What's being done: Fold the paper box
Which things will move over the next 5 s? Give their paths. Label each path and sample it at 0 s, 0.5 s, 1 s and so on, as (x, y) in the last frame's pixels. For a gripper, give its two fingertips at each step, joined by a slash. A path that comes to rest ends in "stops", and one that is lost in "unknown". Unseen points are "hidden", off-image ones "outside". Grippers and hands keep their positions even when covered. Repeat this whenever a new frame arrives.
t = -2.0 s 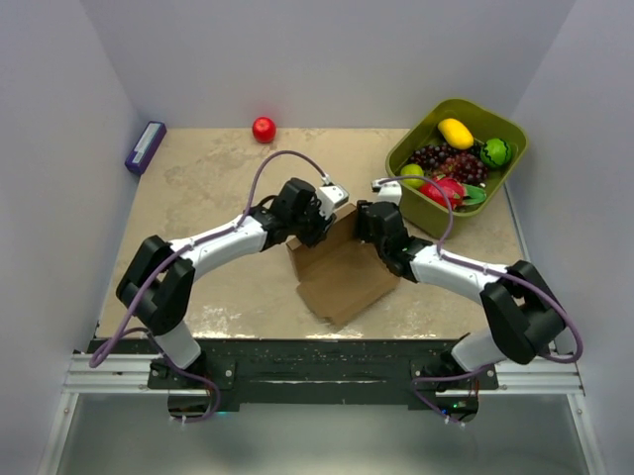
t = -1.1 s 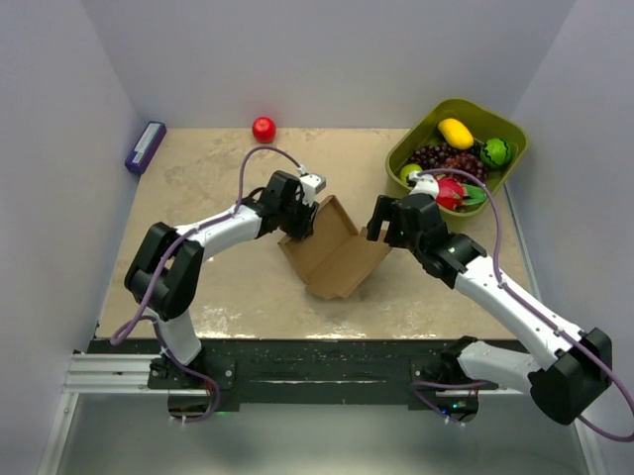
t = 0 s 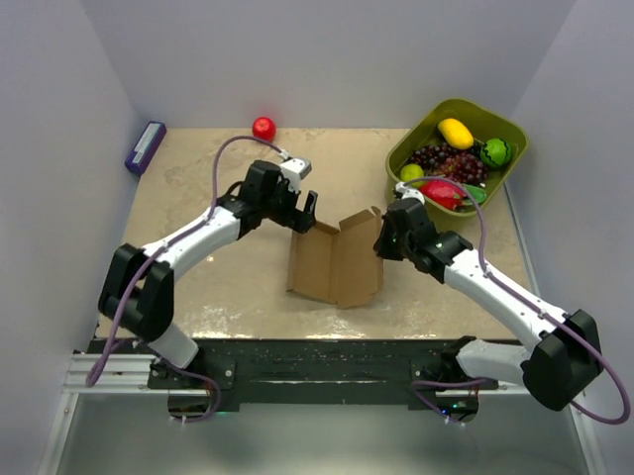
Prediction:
brown cardboard box: (337, 260) (334, 257) (324, 264) (323, 271) (330, 268) (331, 249) (334, 237) (336, 239) (335, 241) (333, 238) (338, 242)
robot's left gripper: (289, 209)/(315, 222) (299, 193)/(318, 221) (279, 187)/(300, 215) (286, 194)/(303, 221) (306, 221)/(307, 223) (301, 217)/(301, 217) (297, 209)/(297, 209) (300, 211)/(300, 211) (299, 213)/(299, 213) (299, 209)/(299, 209) (306, 207)/(306, 207)
robot's right gripper: (377, 246)/(377, 246) (365, 231)/(365, 231) (344, 230)/(344, 230) (340, 236)/(340, 236) (340, 234)/(341, 233) (349, 221)/(375, 206) (375, 212)/(402, 205) (372, 210)/(398, 200) (374, 211)/(380, 208) (379, 216)/(379, 216) (383, 216)/(383, 216)

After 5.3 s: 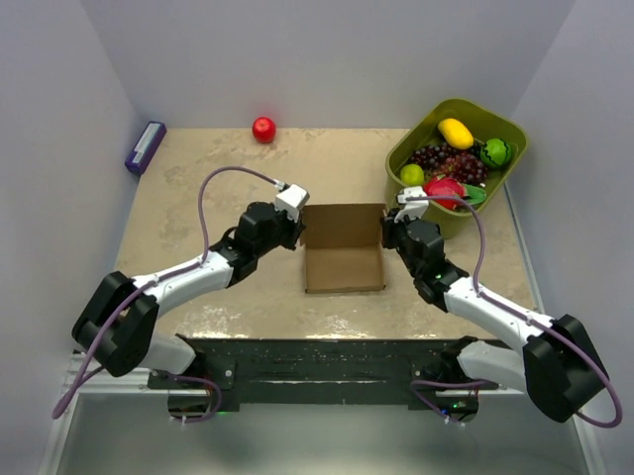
brown cardboard box: (343, 247) (344, 249) (350, 247) (348, 237) (346, 230) (345, 238) (346, 252) (346, 268) (345, 282) (344, 288) (343, 289)
robot's left gripper: (303, 223)/(306, 225) (306, 227)/(307, 227) (315, 224)/(315, 225) (318, 210)/(318, 211) (314, 210)/(314, 210) (313, 226)/(313, 226) (313, 238)/(313, 238) (313, 249)/(313, 249) (313, 254)/(313, 254) (311, 265)/(312, 266) (299, 270)/(318, 281)
robot's right gripper: (381, 217)/(381, 217) (383, 221)/(383, 221) (389, 228)/(389, 228) (388, 213)/(388, 213) (382, 214)/(382, 214) (382, 230)/(382, 230) (366, 236)/(387, 238) (361, 257)/(388, 255) (361, 283)/(385, 273) (362, 288)/(385, 275) (348, 278)/(370, 268)

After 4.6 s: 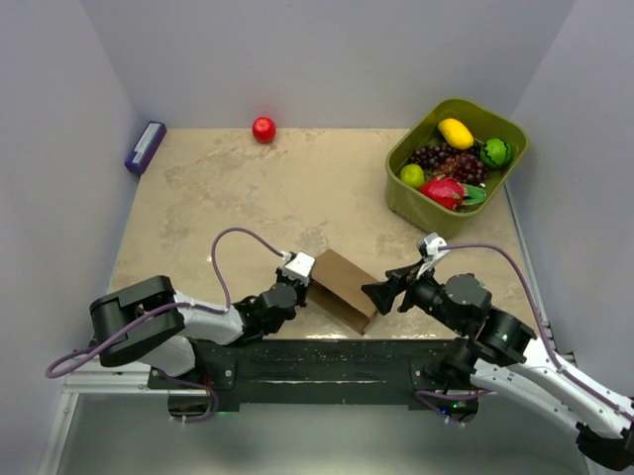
robot's left gripper: (306, 270)/(311, 272) (294, 272)/(314, 284) (282, 250)/(311, 262) (309, 248)/(329, 258) (307, 263)/(325, 273) (305, 267)/(324, 277) (297, 264)/(315, 272) (302, 265)/(315, 270) (299, 262)/(316, 270) (292, 247)/(318, 257) (289, 246)/(315, 254)
robot's right gripper: (362, 286)/(384, 273) (344, 277)/(366, 268) (335, 277)/(353, 272) (337, 285)/(353, 283) (338, 291)/(354, 289) (338, 294)/(354, 293) (337, 295)/(354, 294) (337, 295)/(354, 294) (335, 288)/(365, 287) (367, 291)/(396, 300) (365, 298)/(384, 309)

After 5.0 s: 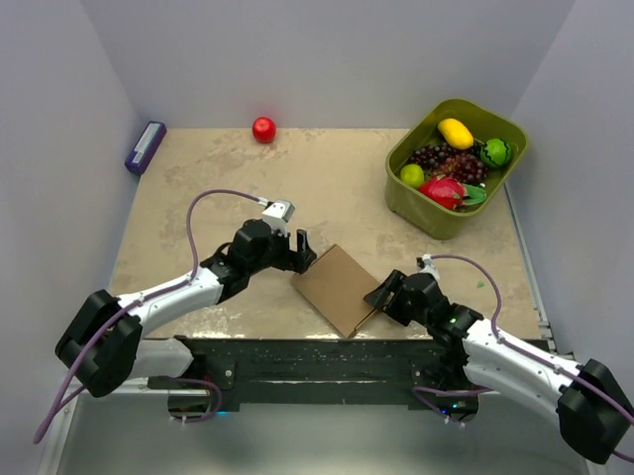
brown cardboard box: (340, 290) (331, 296) (329, 298) (330, 298) (331, 297) (334, 295) (335, 292) (322, 283) (317, 286) stops
robot's left gripper: (289, 246)/(315, 254) (283, 247)/(309, 254) (279, 264)/(305, 269) (280, 266)/(305, 271) (289, 277)/(311, 281) (305, 281)/(313, 283) (311, 277)/(318, 277) (295, 276)/(301, 274) (285, 281)/(291, 278) (283, 284)/(288, 281) (267, 276)/(286, 271)
robot's right gripper: (365, 298)/(381, 308) (370, 301)/(372, 302) (372, 301)/(373, 303) (374, 302)/(375, 303) (375, 303)/(376, 304) (377, 302)/(377, 303) (351, 285)/(374, 285) (298, 313)/(325, 295) (293, 312)/(317, 293) (303, 306)/(318, 294) (311, 299)/(322, 290)

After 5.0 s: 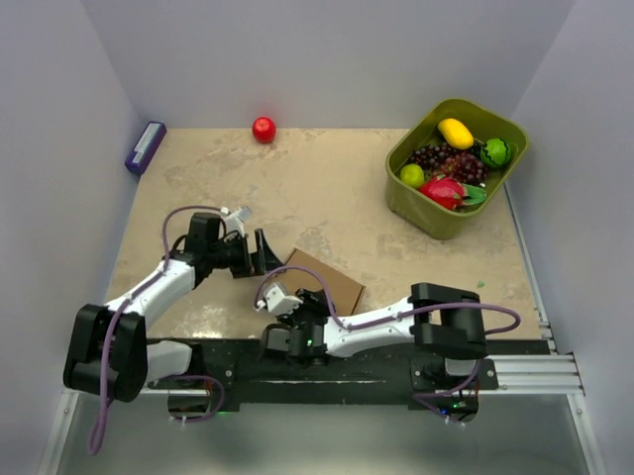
brown cardboard box: (318, 287) (328, 278) (327, 279) (324, 276) stops
robot's left gripper: (264, 271)/(284, 267) (231, 228)/(259, 233) (276, 222)/(294, 242) (279, 226)/(293, 243) (281, 230)/(288, 238) (284, 233)/(287, 237) (288, 238)/(289, 238) (281, 230)/(290, 240) (285, 236)/(289, 240) stops
robot's right gripper: (312, 298)/(323, 288) (328, 271)/(337, 263) (322, 281)/(329, 272) (318, 279)/(324, 270) stops

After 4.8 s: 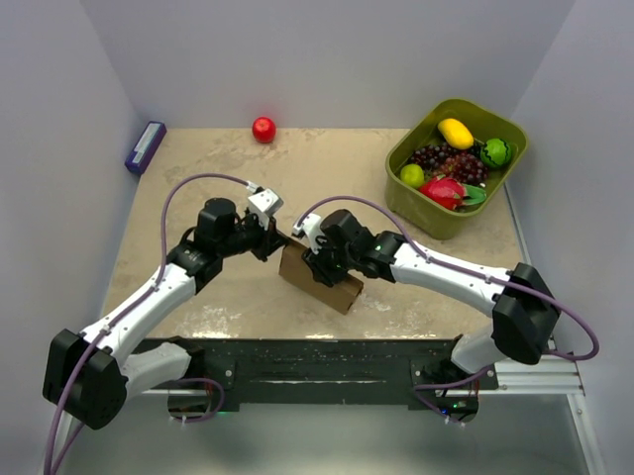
robot's left gripper: (288, 239)/(288, 239) (289, 239)/(289, 239) (288, 240)/(288, 240) (285, 242)/(285, 242) (286, 246)/(286, 246) (278, 247)/(278, 247) (277, 248)/(277, 248) (280, 249)/(280, 249) stops
robot's right gripper: (316, 277)/(322, 268) (316, 276)/(322, 267) (316, 275)/(322, 267) (316, 276)/(322, 267) (318, 276)/(325, 266) (323, 267)/(347, 248) (349, 260)/(373, 252) (352, 279)/(369, 275) (354, 281)/(366, 279) (361, 286)/(367, 286) (361, 285)/(367, 284)

